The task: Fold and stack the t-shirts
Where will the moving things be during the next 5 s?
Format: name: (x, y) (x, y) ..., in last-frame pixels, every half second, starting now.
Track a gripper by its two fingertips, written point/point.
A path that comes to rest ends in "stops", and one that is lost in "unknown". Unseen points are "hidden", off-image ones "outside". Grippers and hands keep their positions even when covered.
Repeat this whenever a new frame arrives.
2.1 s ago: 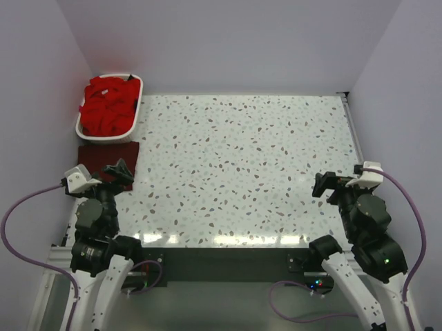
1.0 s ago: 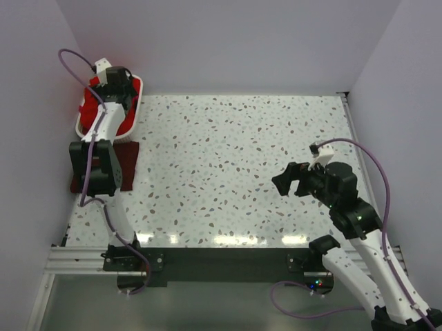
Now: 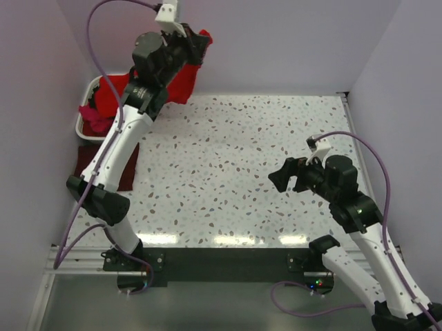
red t-shirt: (153, 81) (248, 148) (253, 157) (253, 157) (253, 157) (250, 157) (244, 156) (238, 152) (229, 146) stops
robot's left gripper: (205, 36)/(206, 36) (266, 137)/(281, 147) (190, 127)/(205, 123) (182, 136)/(194, 132) (182, 134)/(192, 130) (184, 132)/(184, 132) (161, 136)/(161, 136) (147, 149)/(147, 149) (149, 154)/(149, 154) (149, 154)/(149, 154) (145, 153)/(145, 153)
robot's right gripper: (269, 174)/(290, 169) (281, 171)/(305, 169) (271, 176)/(294, 175) (266, 181)/(288, 179) (265, 184)/(286, 182) (263, 187)/(283, 186) (268, 184)/(277, 186) (278, 151)/(285, 155) (270, 153)/(287, 158) (270, 185)/(282, 189) (280, 168)/(280, 168)

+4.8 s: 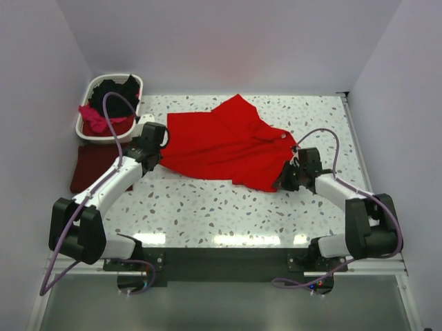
red t-shirt: (229, 146) (229, 147) (229, 153) (229, 153) (230, 145) (231, 134) (226, 135) (225, 135) (225, 135) (228, 132) (228, 132)
robot's left gripper: (148, 154)/(148, 154) (141, 151)/(141, 151) (142, 151)/(142, 151) (143, 151)/(143, 151) (143, 151)/(143, 151) (142, 132)/(142, 132) (157, 134)/(157, 134) (154, 132)/(154, 132) stops
robot's right gripper: (273, 185)/(273, 185) (286, 168)/(298, 170) (277, 172)/(285, 174) (286, 172)/(298, 177) (290, 176)/(290, 176) (296, 102)/(301, 104) (286, 144)/(294, 146) (275, 149)/(286, 151) (277, 149)/(277, 149) (272, 108)/(277, 109) (280, 142)/(288, 143)

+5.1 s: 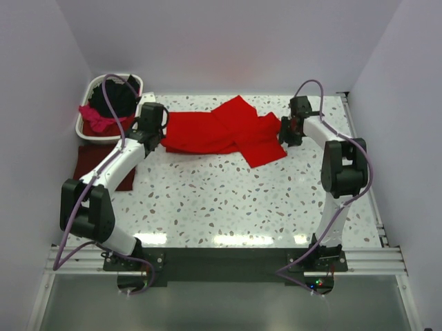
red t-shirt: (228, 132) (228, 132) (228, 132) (228, 132) (228, 132) (225, 127) (232, 101) (242, 146) (238, 182) (235, 194) (233, 191)
robot's left gripper: (152, 133)/(152, 133) (152, 133)/(152, 133) (151, 134)/(151, 134) (151, 134)/(151, 134) (150, 134)/(150, 134) (149, 121)/(149, 121) (122, 68)/(122, 68) (60, 64)/(60, 64) (150, 85)/(150, 85) (172, 133)/(172, 133) (168, 119)/(168, 119)
robot's right gripper: (280, 143)/(288, 145) (279, 153)/(286, 153) (279, 153)/(286, 153) (280, 151)/(287, 151) (280, 152)/(284, 153) (288, 135)/(288, 135) (374, 64)/(374, 64) outside (362, 78)/(362, 78) (306, 125)/(306, 125) (308, 115)/(308, 115)

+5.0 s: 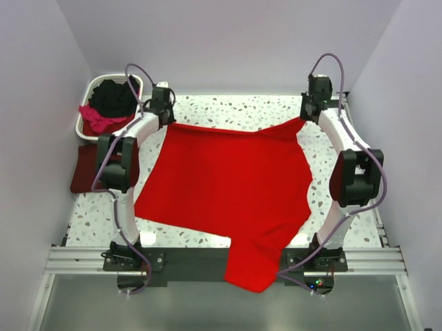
red t-shirt: (233, 190) (231, 194) (230, 198) stops
robot's left gripper: (168, 119)/(168, 119) (165, 120)/(165, 120) (161, 132)/(161, 132) (161, 147)/(161, 147) (160, 150)/(160, 150) (159, 151)/(159, 151) (158, 158)/(158, 158) (155, 161)/(158, 160) (158, 141)/(162, 140) (164, 148)/(166, 147) (164, 146)/(166, 146)
robot's right gripper: (307, 115)/(307, 115) (314, 129)/(314, 129) (313, 163)/(313, 163) (304, 195)/(304, 195) (302, 195)/(302, 195) (303, 194)/(303, 194) (304, 195)/(304, 195) (299, 191)/(309, 196) (298, 163)/(305, 169) (299, 156)/(303, 161) (310, 161)/(310, 161)

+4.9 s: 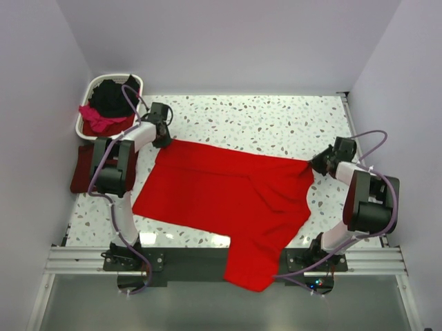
red t-shirt: (230, 201) (236, 186) (239, 180) stops
robot's left gripper: (164, 146)/(166, 146) (167, 135)/(169, 134) (161, 134)/(174, 128) (149, 132)/(168, 126) (146, 160)/(164, 157) stops
robot's right gripper: (309, 162)/(309, 162) (310, 148)/(310, 148) (313, 135)/(318, 141) (308, 156)/(317, 162) (275, 182)/(282, 183) (271, 174)/(273, 174) (276, 171)/(280, 170) (278, 170)/(279, 170) (276, 171)/(276, 171) (269, 169)/(272, 168) (260, 172)/(267, 170)

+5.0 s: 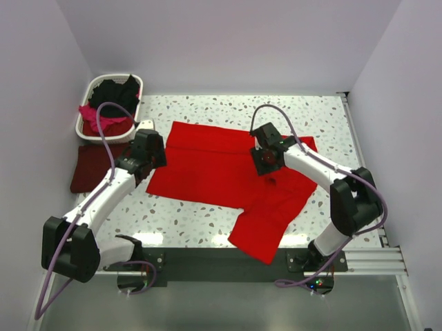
robot's left gripper: (146, 160)/(161, 158) (146, 161)/(161, 158) (144, 161)/(163, 158) (143, 161)/(163, 157) (143, 161)/(164, 158) (153, 162)/(174, 160) (215, 171)/(231, 172) (240, 171)/(254, 173) (247, 177)/(259, 179) (250, 179)/(260, 180) (254, 180)/(259, 180)
robot's right gripper: (259, 173)/(266, 171) (263, 178)/(270, 175) (272, 177)/(275, 176) (270, 179)/(270, 179) (255, 175)/(255, 175) (253, 173)/(259, 173) (293, 185)/(297, 187) (290, 185)/(293, 187) stops

